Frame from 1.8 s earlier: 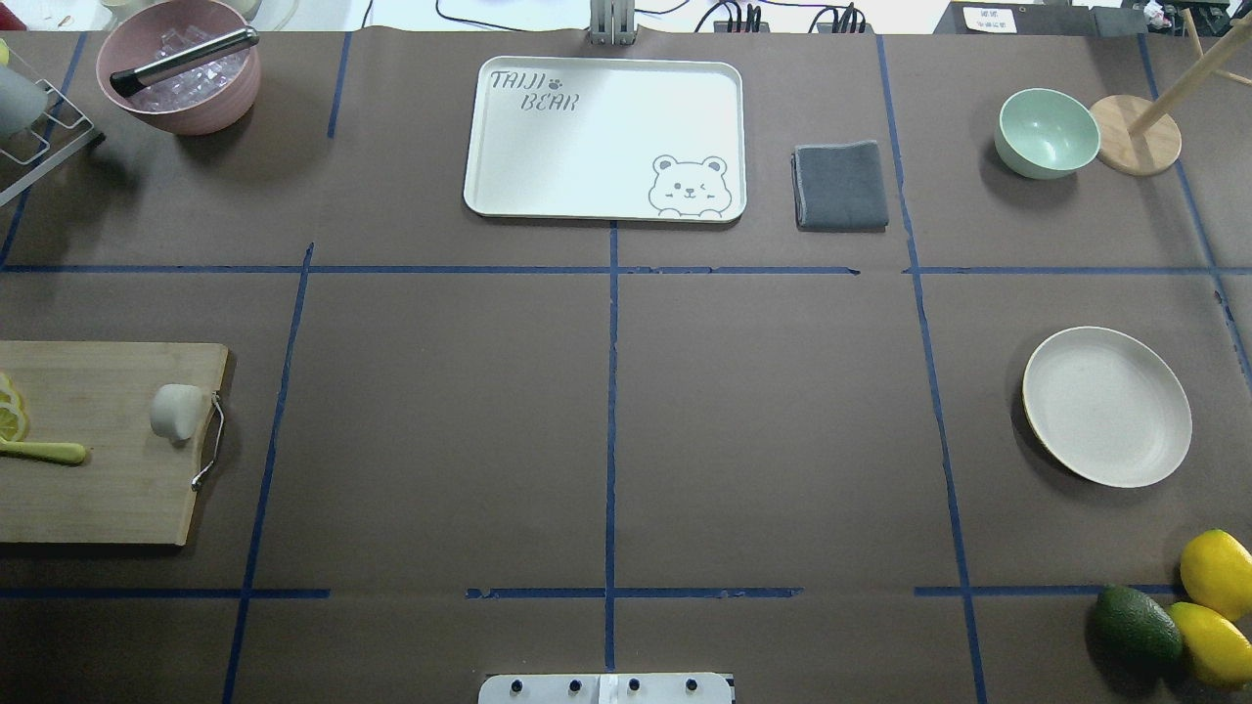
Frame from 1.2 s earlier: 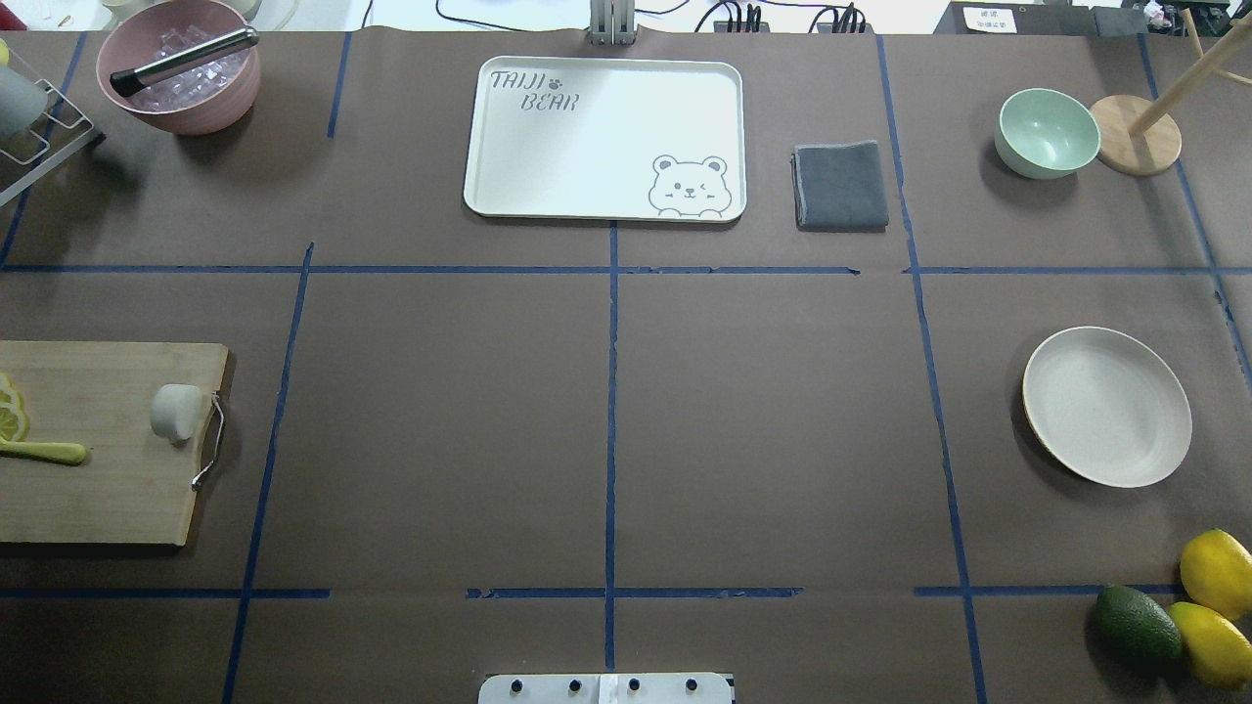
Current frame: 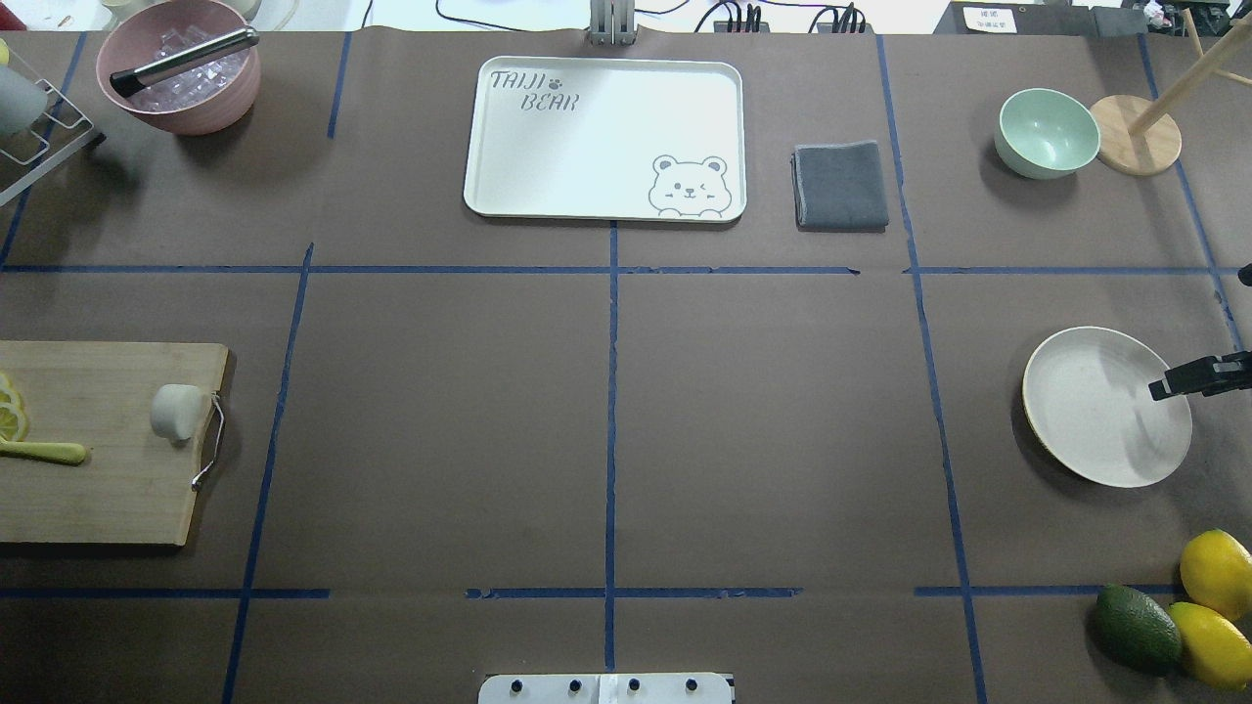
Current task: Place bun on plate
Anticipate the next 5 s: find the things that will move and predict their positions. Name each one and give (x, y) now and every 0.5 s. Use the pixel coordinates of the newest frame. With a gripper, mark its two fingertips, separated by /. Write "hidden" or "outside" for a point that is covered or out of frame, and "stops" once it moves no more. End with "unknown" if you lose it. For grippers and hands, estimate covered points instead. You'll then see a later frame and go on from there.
round white plate: (1107, 407) (1091, 404) (1074, 402) (1017, 366) (891, 303) (778, 309) (643, 343) (628, 355) (613, 367) (601, 377) (601, 377)
robot's right gripper: (1162, 407)/(1213, 403) (1169, 412)/(1182, 411) (1164, 408)/(1166, 408) (1092, 357)/(1094, 357) (935, 292)/(937, 291) (785, 322)/(788, 322) (699, 370)/(702, 370) (672, 388)/(689, 389) (709, 325)/(774, 333) (896, 256)/(965, 255) (1181, 281)/(1250, 265)

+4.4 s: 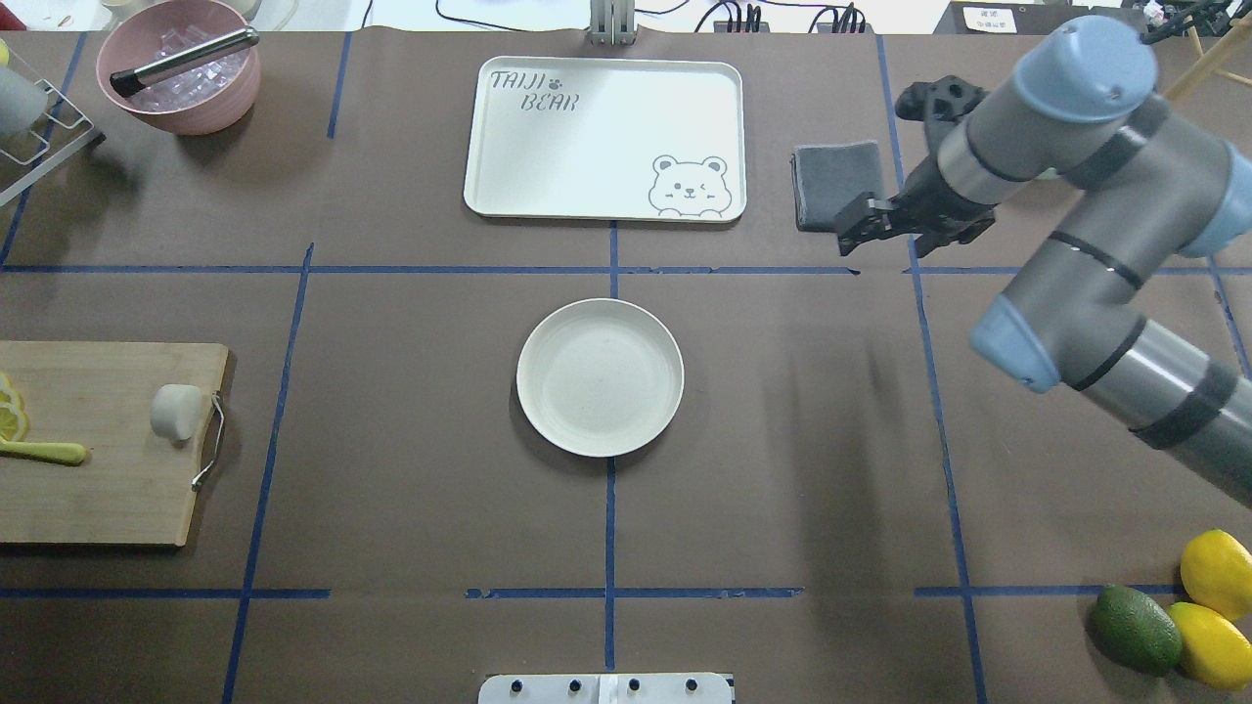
white bun: (178, 411) (178, 411) (178, 411) (178, 411) (178, 411) (178, 411) (178, 411) (178, 411) (175, 413) (179, 412) (311, 390)
robot's left gripper: outside outside outside outside outside (69, 328)/(138, 337) (131, 380)/(202, 388) (139, 394)/(207, 403) (163, 405)/(202, 411) (195, 399)/(212, 401) (314, 354)/(332, 355)
robot's right gripper: (858, 263)/(928, 264) (1139, 274)/(1209, 259) outside outside stops

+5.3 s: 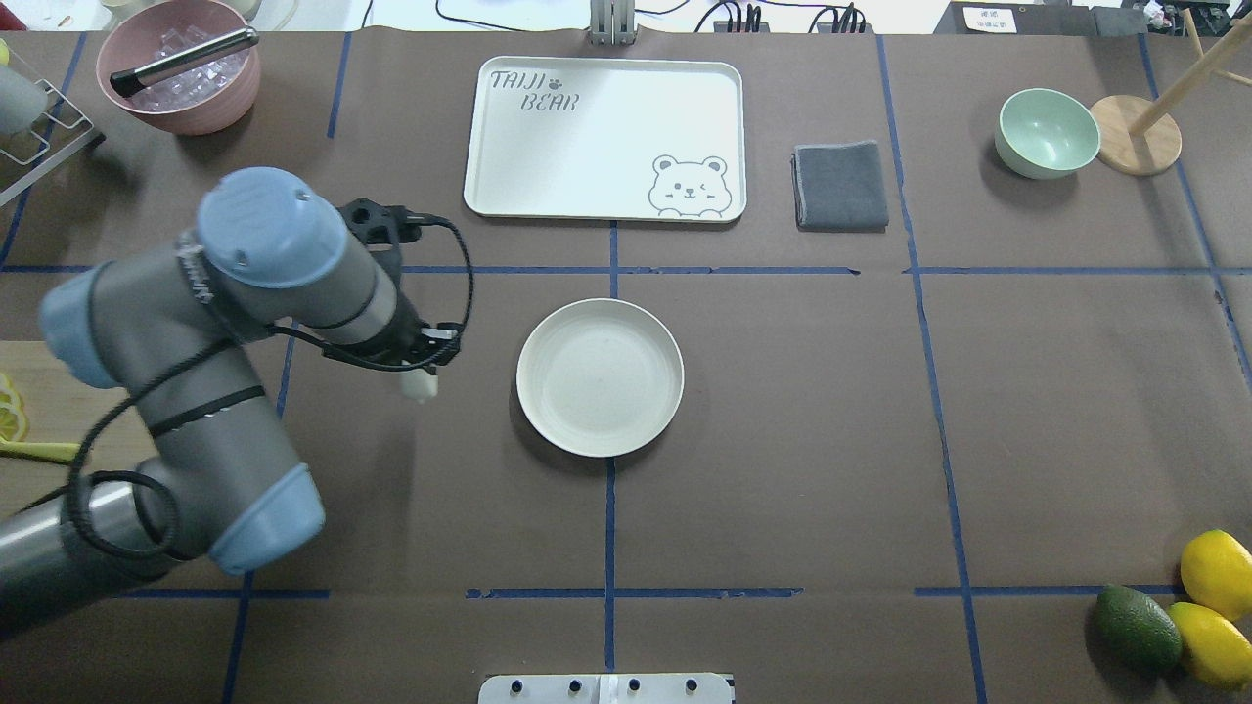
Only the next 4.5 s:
white bun: (417, 374) (548, 384) (603, 385) stops
robot's left gripper: (417, 366)/(436, 366) (591, 385)/(610, 382) (595, 382)/(629, 377) (568, 375)/(641, 367) (444, 343)/(524, 346) (151, 276)/(228, 301) outside outside outside outside

